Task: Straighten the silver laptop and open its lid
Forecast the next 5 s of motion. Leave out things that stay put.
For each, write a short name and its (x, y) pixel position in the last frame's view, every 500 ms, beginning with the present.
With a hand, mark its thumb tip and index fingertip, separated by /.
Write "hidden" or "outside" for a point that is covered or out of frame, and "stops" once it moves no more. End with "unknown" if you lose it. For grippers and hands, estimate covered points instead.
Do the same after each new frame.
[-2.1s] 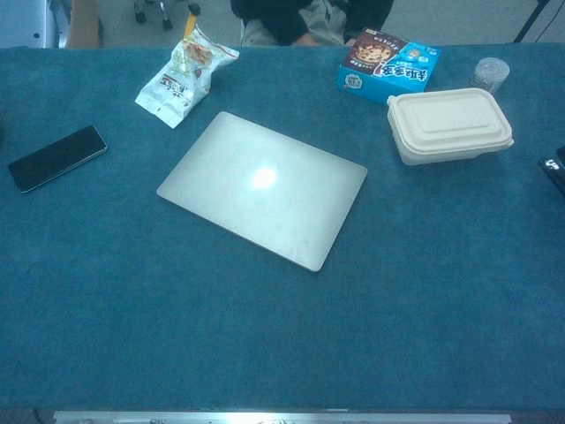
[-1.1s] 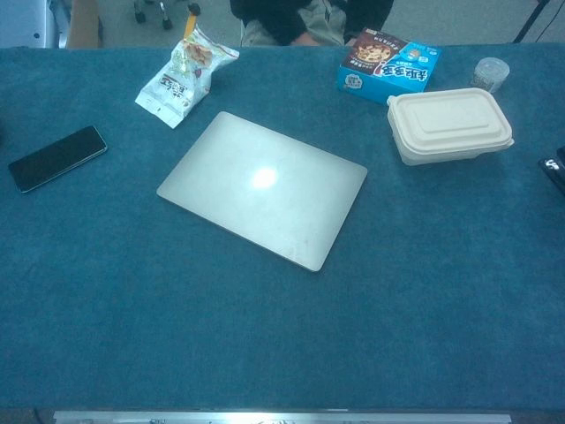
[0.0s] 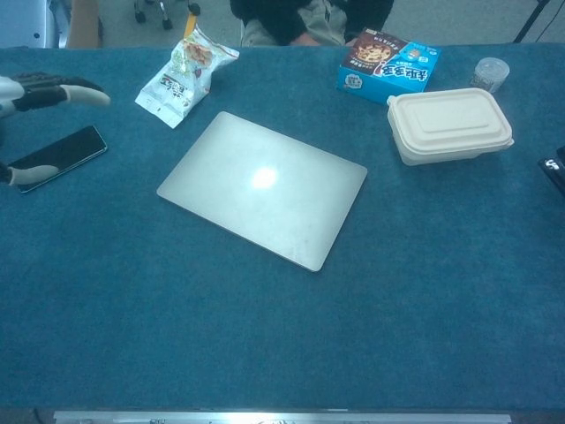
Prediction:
silver laptop: (264, 188) (264, 188) (264, 188) (264, 188) (264, 188) (264, 188) (264, 188) (264, 188) (263, 190) (256, 193) (253, 195)
left robot hand: (57, 170)/(109, 102) (120, 160)/(162, 103) (174, 156)/(206, 110) (215, 152)/(239, 111) (237, 148)/(257, 113) (241, 145)/(259, 112) (241, 143)/(257, 111) (240, 144)/(256, 113) (239, 145)/(253, 115) (223, 149)/(237, 119) (218, 146)/(231, 115)

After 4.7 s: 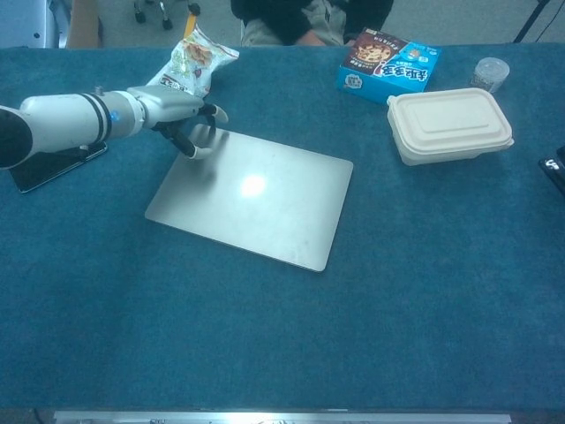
silver laptop: (253, 195) (253, 195) (253, 195) (247, 201) (243, 204) (243, 204) (241, 206) stops
left robot hand: (213, 151)/(227, 121) (221, 143)/(233, 111) (223, 146)/(236, 115) (213, 152)/(226, 121) (200, 151)/(213, 120) (203, 152)/(215, 121) (199, 160)/(212, 128) (189, 153)/(202, 121) (152, 115)/(162, 74) (69, 90)/(75, 27) outside
right robot hand: outside outside outside outside outside outside outside outside outside (530, 131)/(517, 23) (497, 146)/(478, 43)

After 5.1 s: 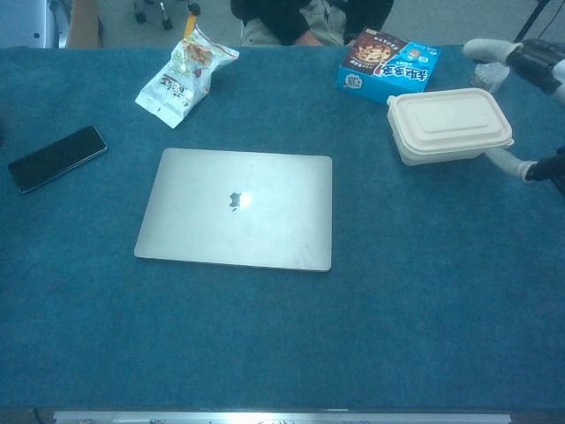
silver laptop: (237, 209) (237, 209) (237, 209) (237, 209) (237, 209) (237, 209) (237, 209) (238, 208) (237, 200) (237, 192) (237, 188)
right robot hand: (486, 151)/(464, 49) (367, 206)/(324, 108) (282, 253)/(228, 170) (250, 269)/(195, 199) (232, 275)/(180, 212) (220, 274)/(169, 214) (223, 269)/(176, 211) (224, 266)/(176, 212) (218, 249)/(170, 205) (215, 230)/(165, 184) (216, 222)/(166, 175)

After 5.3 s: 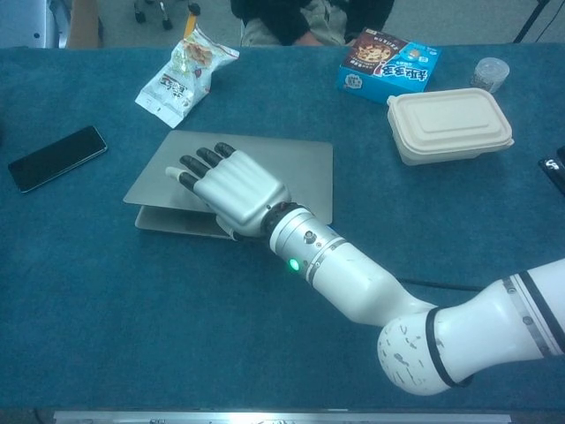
silver laptop: (237, 185) (237, 183) (239, 180) (240, 177) (241, 176) (240, 176) (241, 177) (244, 174) (247, 166) (248, 151) (248, 137)
left robot hand: outside outside (51, 281)/(102, 223) (79, 278)/(128, 222) (105, 275)/(150, 221) (132, 274)/(173, 224) (140, 273)/(177, 226) (139, 275)/(176, 228) (139, 277)/(176, 230) (138, 279)/(174, 232) (136, 280)/(173, 233)
right robot hand: (216, 217)/(166, 170) (216, 209)/(165, 163) (218, 199)/(167, 153) (221, 188)/(169, 140) (220, 180)/(168, 129) (219, 178)/(167, 127) (222, 181)/(171, 130) (232, 164)/(186, 113) (248, 130)/(206, 76) (265, 91)/(223, 31) (280, 64)/(242, 8)

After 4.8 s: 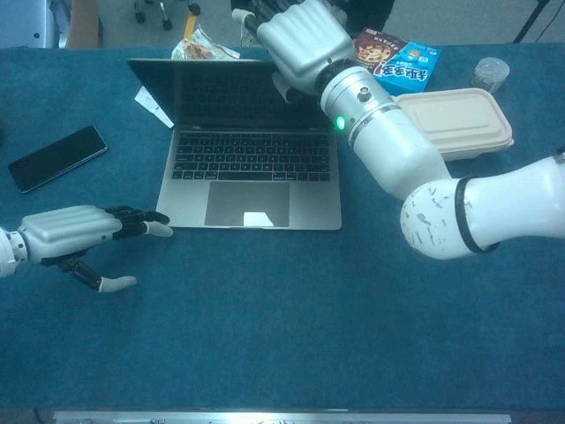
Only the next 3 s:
silver laptop: (248, 142) (248, 128) (249, 120) stops
left robot hand: (136, 280)/(172, 233) (136, 280)/(173, 233) (136, 278)/(172, 231) (122, 256)/(156, 206) (57, 172)/(82, 110) (4, 98)/(18, 26) outside
right robot hand: (273, 74)/(233, 13) (291, 48)/(254, 0) (317, 22)/(283, 0) (327, 9)/(298, 0) (424, 5)/(404, 0) (536, 12)/(521, 0) outside

